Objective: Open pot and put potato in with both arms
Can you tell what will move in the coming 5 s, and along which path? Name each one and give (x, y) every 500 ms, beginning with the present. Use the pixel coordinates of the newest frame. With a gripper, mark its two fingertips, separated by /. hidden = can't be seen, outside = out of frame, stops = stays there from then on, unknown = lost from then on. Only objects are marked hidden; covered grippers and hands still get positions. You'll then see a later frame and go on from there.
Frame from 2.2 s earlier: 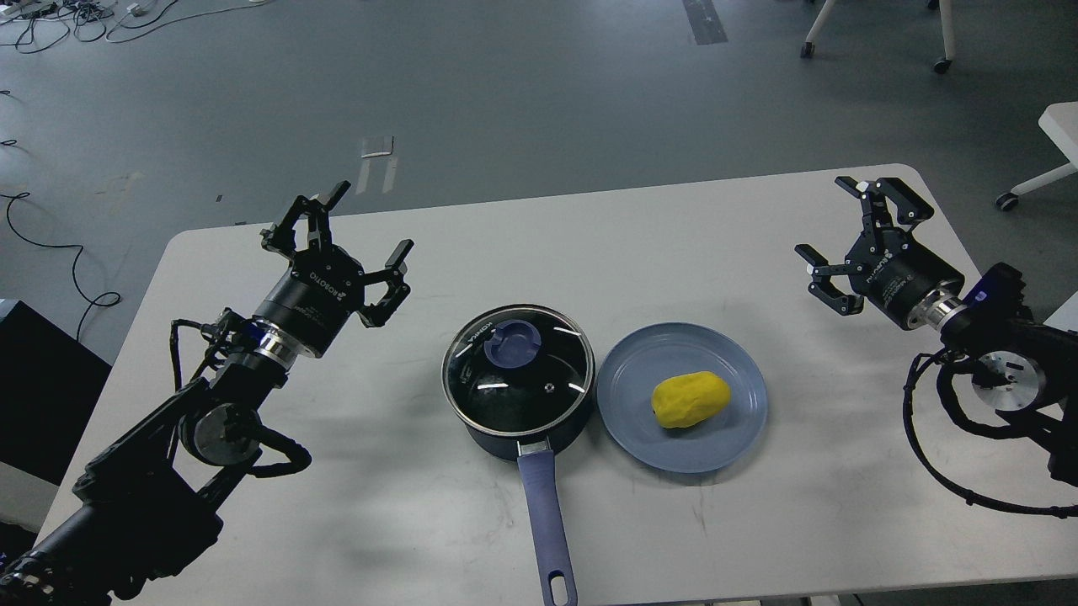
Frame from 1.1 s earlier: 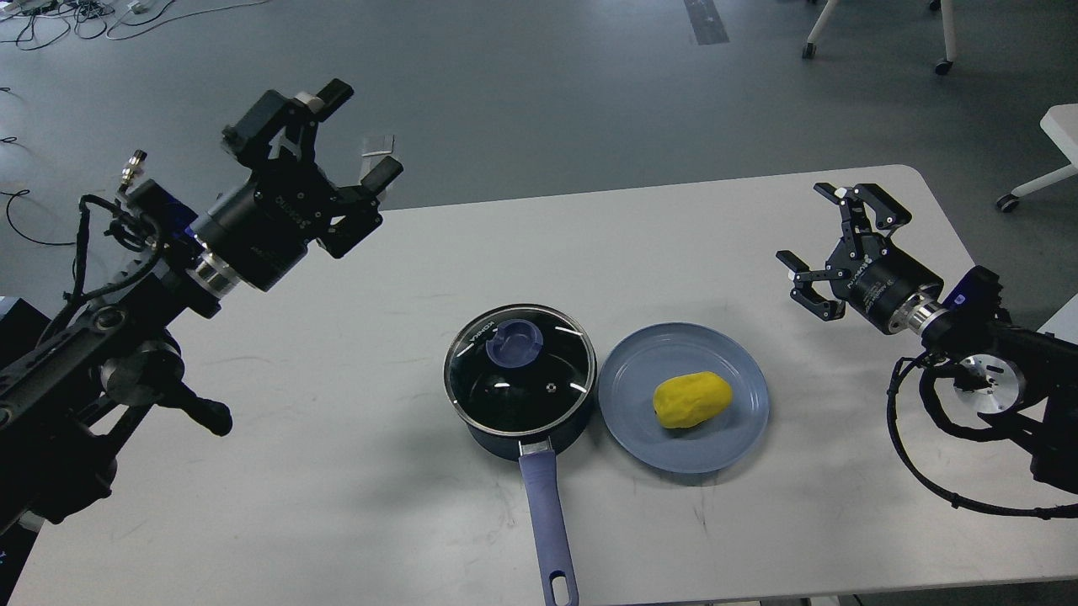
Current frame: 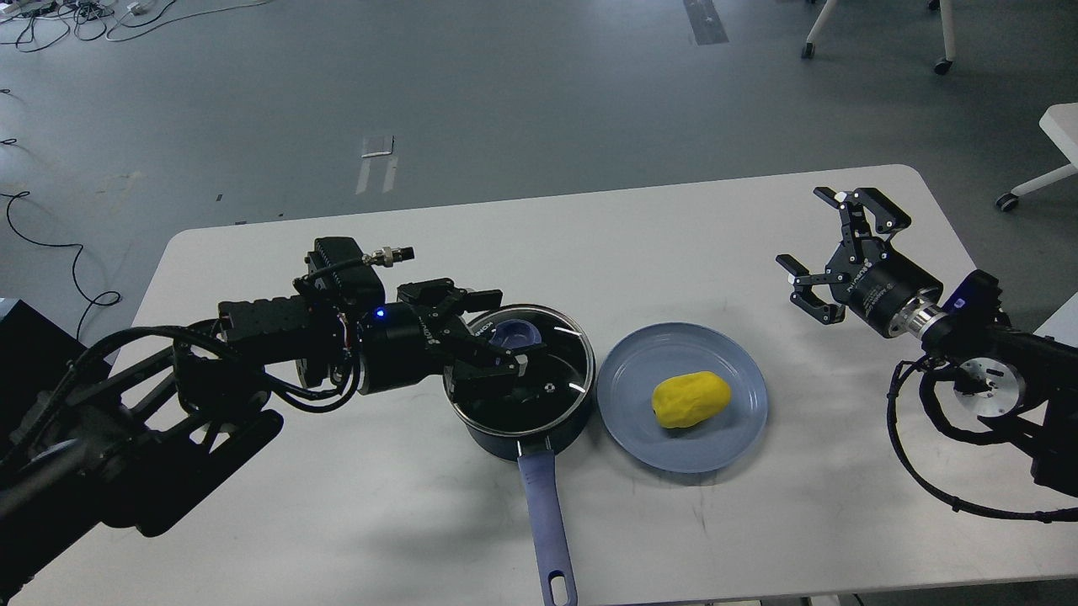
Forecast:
glass lid with blue knob: (519, 369) (519, 369) (519, 369) (521, 353) (450, 336) (353, 363) (324, 401) (322, 418) (326, 423) stops
robot's left gripper: (550, 350)/(509, 300) (550, 359)/(510, 311) (549, 367)/(510, 321) (546, 349)/(532, 333) (484, 302)/(469, 283) (367, 352)/(350, 335) (338, 383)/(320, 368) (347, 399)/(319, 380) (348, 409)/(310, 382) (341, 352)/(294, 333) (281, 103)/(302, 166)
robot's right gripper: (823, 189)/(785, 250) (822, 187)/(784, 249) (823, 188)/(785, 250) (823, 189)/(785, 251) (833, 181)/(794, 243) (835, 187)/(797, 249) (834, 187)/(795, 249) (834, 186)/(796, 249) (834, 187)/(795, 249) (836, 181)/(798, 244) (733, 151)/(751, 201)

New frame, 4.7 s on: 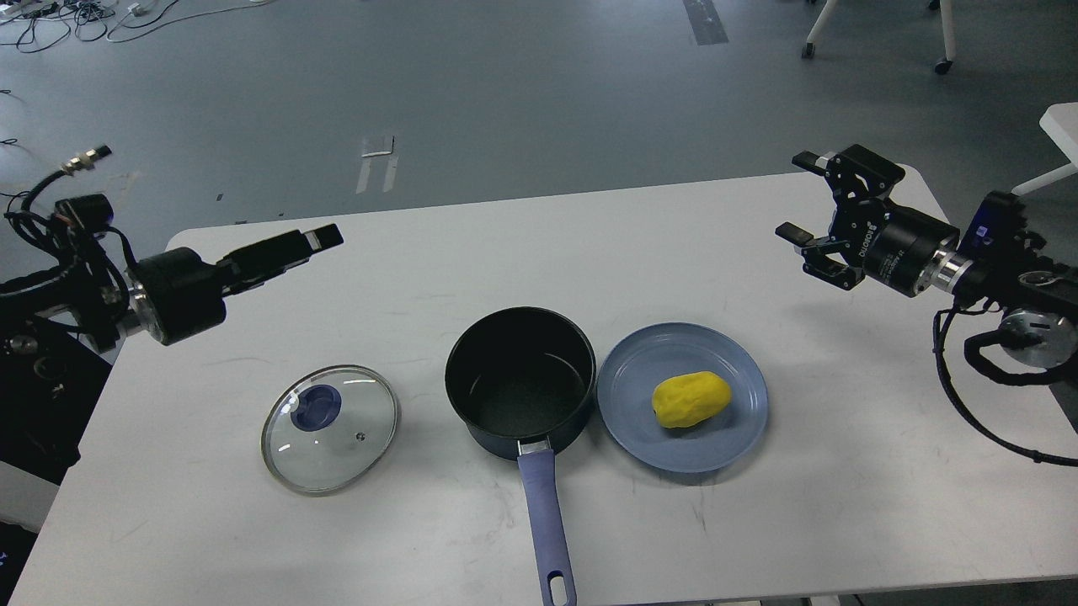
yellow potato: (691, 399) (691, 399) (691, 399) (691, 399) (691, 399) (685, 377) (561, 351) (519, 339) (528, 354) (525, 374) (531, 373)
robot's left gripper: (338, 232)/(307, 249) (248, 64)/(288, 137) (250, 67)/(292, 140) (249, 69)/(292, 141) (248, 68)/(291, 140) (247, 67)/(290, 139) (248, 65)/(291, 138) (240, 58)/(287, 132) stops
robot's right gripper: (802, 156)/(783, 223) (669, 239)/(713, 237) (718, 401)/(735, 339) (677, 421)/(681, 354) (682, 429)/(683, 369) (688, 405)/(689, 384) (555, 315)/(562, 294) (506, 365)/(515, 345) (520, 366)/(534, 339) (517, 377)/(546, 325) (482, 303)/(521, 256)

